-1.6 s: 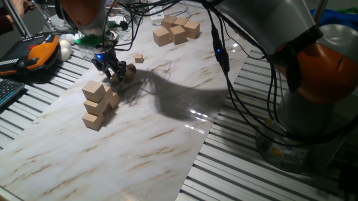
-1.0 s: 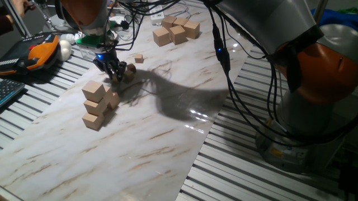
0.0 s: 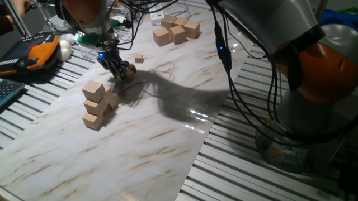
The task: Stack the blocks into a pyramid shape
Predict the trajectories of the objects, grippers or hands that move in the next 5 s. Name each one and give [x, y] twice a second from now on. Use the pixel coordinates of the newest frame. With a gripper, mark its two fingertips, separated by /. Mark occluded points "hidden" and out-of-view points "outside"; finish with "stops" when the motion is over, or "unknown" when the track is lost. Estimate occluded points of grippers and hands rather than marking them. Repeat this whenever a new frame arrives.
gripper: [116, 76]/[122, 78] [119, 76]/[125, 78] [122, 77]/[128, 78] [123, 77]/[129, 79] stops

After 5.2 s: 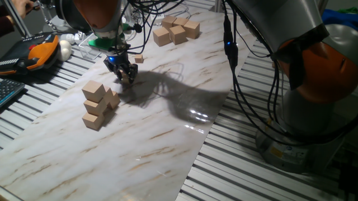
gripper: [121, 78]/[130, 81] [120, 75]/[130, 77] [121, 68]/[132, 70] [123, 62]/[133, 65] [125, 59]/[137, 64] [125, 60]/[138, 64] [125, 61]/[138, 66] [128, 64]/[137, 67] [129, 65]/[138, 68] stops

